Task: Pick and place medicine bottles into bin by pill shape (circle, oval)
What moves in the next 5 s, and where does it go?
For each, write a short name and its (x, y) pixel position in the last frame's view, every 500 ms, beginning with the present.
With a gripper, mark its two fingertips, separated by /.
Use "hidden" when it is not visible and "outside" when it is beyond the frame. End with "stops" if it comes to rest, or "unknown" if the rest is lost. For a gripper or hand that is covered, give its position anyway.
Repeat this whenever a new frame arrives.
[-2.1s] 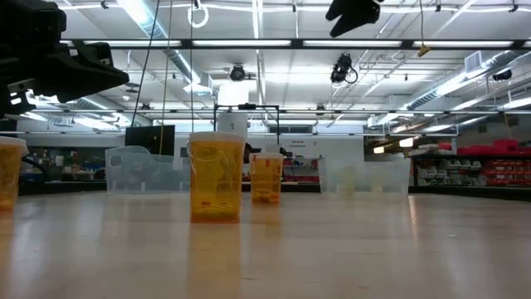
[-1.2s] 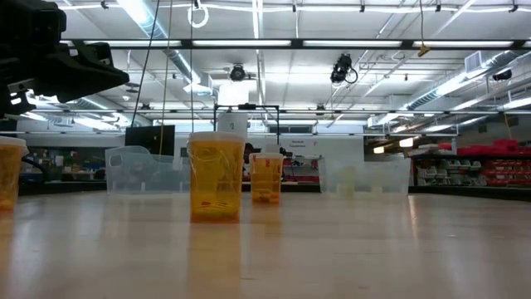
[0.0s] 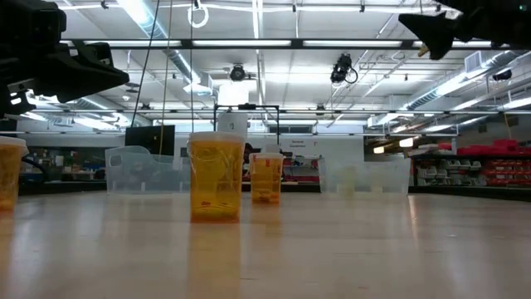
robot's left gripper: (127, 82)/(122, 84) (127, 82)/(122, 84) (127, 82)/(122, 84) (127, 82)/(122, 84) (128, 79)/(123, 81) (122, 64)/(119, 58) (65, 89)/(62, 85) outside outside outside outside
robot's right gripper: outside/(396, 18) (425, 6)/(407, 33) (426, 17)/(407, 42) (423, 24)/(406, 48) stops

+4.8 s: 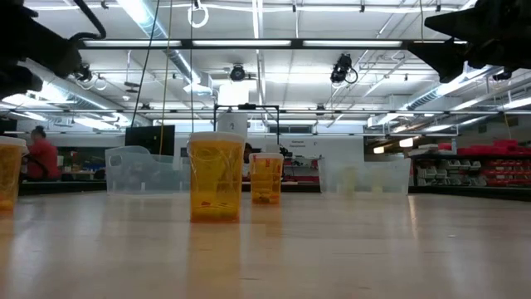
amber pill bottle with white cap: (2, 174) (2, 174) (2, 174) (2, 174) (3, 174) (14, 171) (62, 158) (111, 145) (144, 139) (168, 138) (192, 137)
robot's left gripper: outside outside outside (21, 151)/outside (23, 151)/outside (17, 151)/outside (73, 132)/(52, 123) (124, 127)/(111, 119) (154, 134)/(146, 127) (187, 136)/(177, 131) (200, 124)/(195, 121)

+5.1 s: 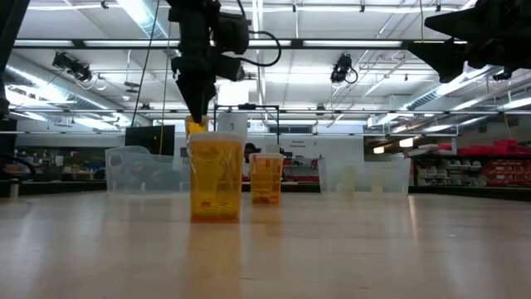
amber pill bottle with white cap: (197, 136) (193, 149) (189, 160) (186, 170) (184, 174) stops
robot's left gripper: (198, 125)/(194, 122) (192, 134)/(192, 132) (188, 157)/(187, 156) (185, 160)/(185, 160) (178, 158)/(177, 158) (202, 135)/(200, 137) (226, 131)/(223, 131) (237, 142)/(230, 142) (249, 155)/(245, 158) (249, 156)/(249, 157) (247, 173)/(247, 175)

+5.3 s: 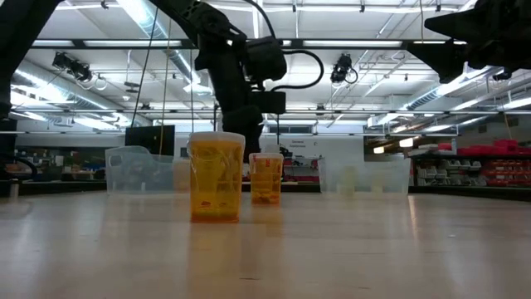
amber pill bottle with white cap: hidden hidden (255, 159) (233, 139) (212, 104) (180, 115) (154, 133) (142, 157) (136, 170) (133, 174) (133, 174)
robot's left gripper: (256, 170)/(257, 172) (260, 169)/(261, 170) (255, 147)/(254, 146) (230, 137)/(228, 134) (210, 90)/(210, 85) (184, 84)/(184, 83) (155, 119)/(154, 122) (135, 152)/(141, 154) (128, 162)/(133, 164) (128, 161)/(134, 164) (169, 139)/(171, 138)

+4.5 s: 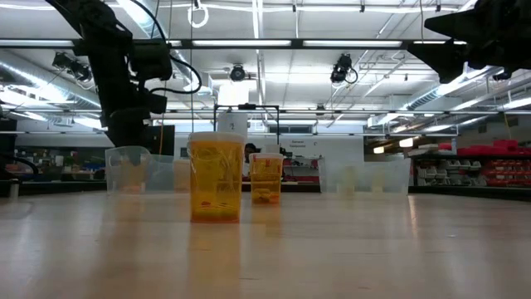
amber pill bottle with white cap: (265, 179) (265, 179) (265, 179) (265, 179) (265, 179) (265, 179) (265, 179) (265, 179) (264, 177) (247, 164) (232, 138)
robot's left gripper: (128, 161)/(134, 164) (169, 139)/(171, 138) (190, 124)/(186, 116) (198, 148)/(192, 139) (224, 161)/(213, 154) (252, 164)/(241, 162) (273, 160)/(263, 159) (272, 160)/(263, 159) (270, 160)/(264, 159) (251, 150)/(244, 149) (238, 118)/(235, 117)
robot's right gripper: (422, 27)/(405, 50) (422, 27)/(406, 50) (422, 27)/(405, 50) (422, 27)/(405, 50) (422, 27)/(405, 50) (421, 30)/(405, 53) (420, 36)/(403, 58) stops

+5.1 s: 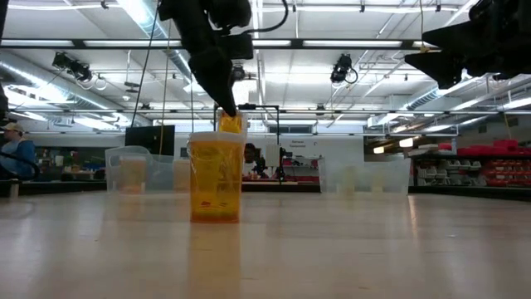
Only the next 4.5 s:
amber pill bottle with white cap: (230, 132) (207, 131) (192, 134) (190, 145) (187, 158) (186, 166) (185, 169) (185, 171) stops
robot's left gripper: (233, 116)/(231, 115) (208, 119)/(210, 118) (194, 123)/(196, 122) (193, 124)/(196, 122) (181, 148)/(182, 148) (192, 154)/(193, 157) (195, 153)/(198, 155) (194, 154)/(196, 156) (194, 153)/(196, 156) (210, 130)/(211, 132)

